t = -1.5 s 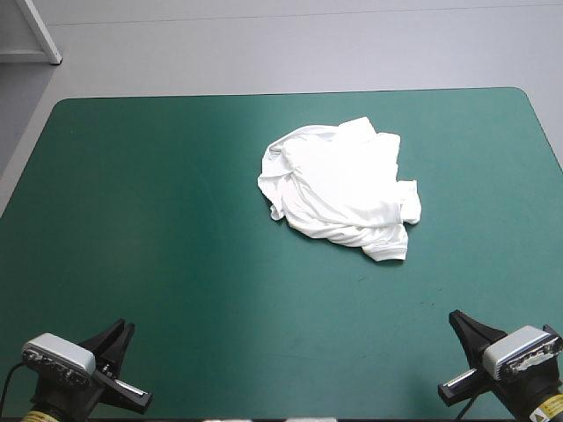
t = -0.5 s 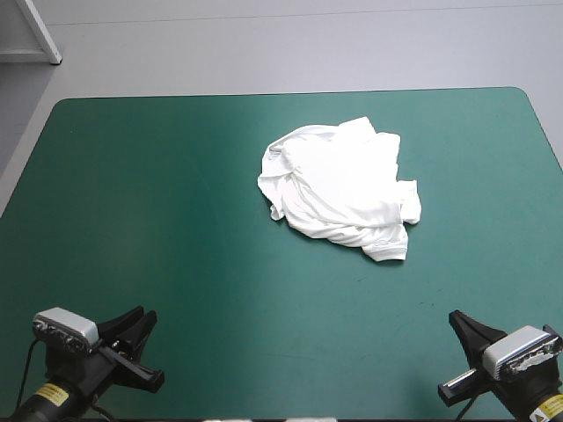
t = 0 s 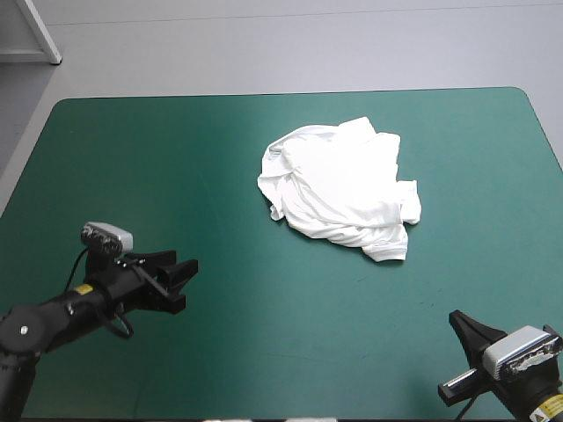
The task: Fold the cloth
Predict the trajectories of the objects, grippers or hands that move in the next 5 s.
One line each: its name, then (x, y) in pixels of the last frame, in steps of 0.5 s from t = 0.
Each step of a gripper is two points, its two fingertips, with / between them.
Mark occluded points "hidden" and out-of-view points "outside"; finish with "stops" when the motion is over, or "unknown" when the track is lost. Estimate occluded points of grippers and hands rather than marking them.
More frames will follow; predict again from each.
white t-shirt: (341, 186) (341, 186) (341, 186) (341, 186) (341, 186) (341, 186) (341, 186) (341, 186) (341, 186) (313, 155) (282, 120)
left gripper: (174, 253)/(196, 263) (205, 225)/(222, 234) (237, 198)/(248, 205) (262, 177)/(269, 184) (267, 180)/(272, 187) (265, 185)/(269, 191) (264, 184)/(267, 188) (259, 176)/(262, 180) (254, 167)/(257, 172) outside outside
right gripper: (450, 316)/(457, 310) (450, 316)/(457, 310) (450, 316)/(457, 310) (450, 315)/(457, 309) (440, 287)/(448, 278) (409, 206)/(419, 187) (407, 192)/(414, 174) (406, 184)/(412, 172) (406, 175)/(410, 169) outside outside

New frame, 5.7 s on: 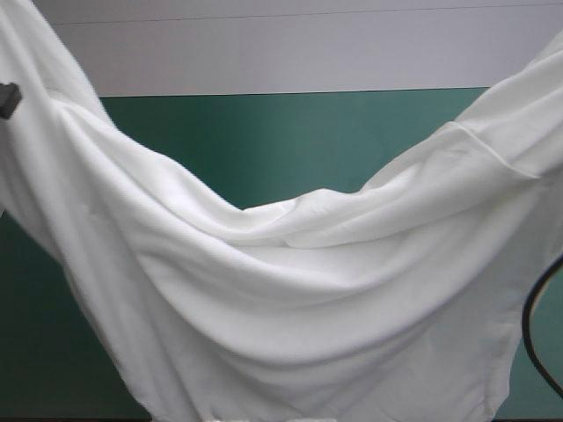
white t-shirt: (295, 273) (301, 256) (307, 239) (308, 236) stops
left gripper: outside outside (220, 112)/(223, 115) (226, 202)/(231, 209) (233, 312)/(239, 323) (240, 396)/(247, 409) (245, 387)/(250, 397) (250, 379)/(254, 385) (251, 374)/(255, 379) (250, 371)/(254, 376) (251, 365)/(254, 370)
right gripper: outside outside (417, 114)/(421, 109) (433, 107)/(436, 95) (452, 98)/(455, 78) (466, 98)/(468, 71) (462, 128)/(462, 99) (457, 157)/(456, 126) (440, 172)/(439, 145) (414, 177)/(414, 158) (407, 171)/(409, 165)

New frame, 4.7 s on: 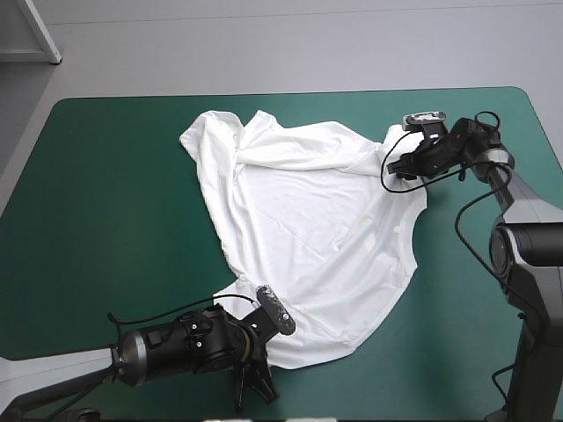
white t-shirt: (308, 232) (310, 229) (326, 217) (382, 200) (400, 198) (392, 196) (387, 195) stops
left gripper: (250, 370)/(253, 375) (249, 339)/(253, 344) (228, 215)/(234, 219) (139, 87)/(147, 91) (164, 42)/(172, 47) (301, 197)/(306, 215) (392, 291)/(395, 315) (410, 297)/(410, 316) (422, 298)/(422, 313) (433, 293)/(435, 310) (440, 287)/(445, 309)
right gripper: (403, 175)/(405, 160) (410, 157)/(413, 152) (424, 93)/(428, 87) (449, 45)/(452, 37) (452, 37)/(455, 29) (453, 56)/(456, 49) (453, 67)/(456, 61) (449, 67)/(452, 61) (444, 67)/(448, 61) stops

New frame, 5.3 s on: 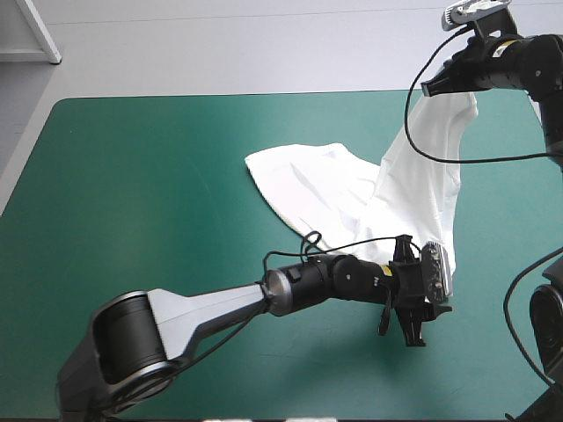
white t-shirt: (387, 193) (387, 193) (387, 193) (377, 177) (363, 160) (354, 173) (345, 187) (321, 177) (314, 189) (314, 199) (314, 202)
left gripper: (444, 283)/(451, 309) (430, 282)/(435, 299) (416, 281)/(419, 289) (319, 216)/(325, 222) (201, 123)/(211, 133) (191, 78)/(201, 87) (182, 34)/(191, 41) (209, 44)/(214, 49) (231, 72)/(235, 76) (210, 68)/(226, 78) (173, 79)/(198, 94)
right gripper: (443, 69)/(447, 62) (443, 69)/(447, 62) (443, 69)/(447, 62) (445, 52)/(448, 44) (453, 28)/(456, 19) (482, 17)/(486, 10) (510, 5)/(516, 1) (440, 24)/(444, 19) (406, 60)/(410, 55) (405, 59)/(408, 45) (411, 54)/(410, 30)

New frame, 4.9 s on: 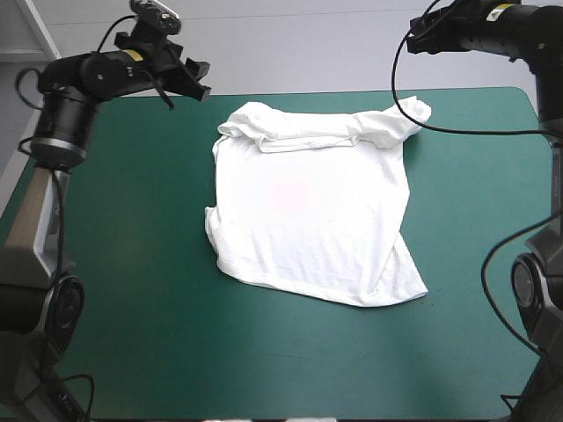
white t-shirt: (314, 202) (314, 202) (314, 202) (314, 202) (314, 202) (314, 202) (312, 189) (301, 150) (286, 124) (310, 158) (325, 184)
left gripper: (180, 49)/(208, 66) (158, 150)/(177, 163) (192, 205)/(203, 222) (204, 215)/(209, 224) (206, 218)/(209, 223) (207, 218)/(209, 222) (201, 202)/(204, 206) (173, 133)/(179, 138) (130, 24)/(145, 30) outside outside
right gripper: (409, 44)/(413, 21) (416, 84)/(407, 57) (430, 199)/(425, 166) (429, 237)/(423, 206) (431, 265)/(425, 234) (417, 283)/(415, 267) (411, 237)/(414, 231) (427, 131)/(432, 124) (464, 18)/(471, 11) outside outside

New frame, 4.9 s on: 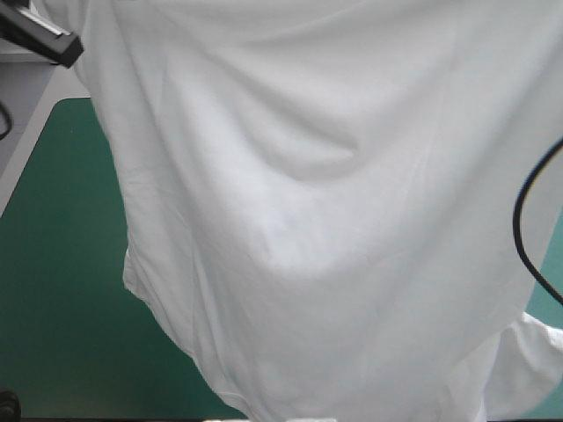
white t-shirt: (334, 189) (302, 170) (297, 38) (301, 111) (307, 157) (311, 209) (310, 234) (310, 241) stops
left gripper: outside (164, 0)/(170, 4) outside (195, 113)/(201, 119) (187, 191)/(193, 196) (181, 291)/(187, 297) (181, 331)/(193, 341) (164, 285)/(188, 297) (149, 196)/(178, 205) (178, 198)/(197, 207) (171, 180)/(187, 194)
right gripper: outside outside outside (421, 105)/(425, 99) (437, 191)/(442, 186) (458, 296)/(463, 290) (460, 337)/(475, 330) (463, 311)/(487, 306) (473, 241)/(498, 238) (463, 223)/(488, 221) (455, 219)/(482, 218)

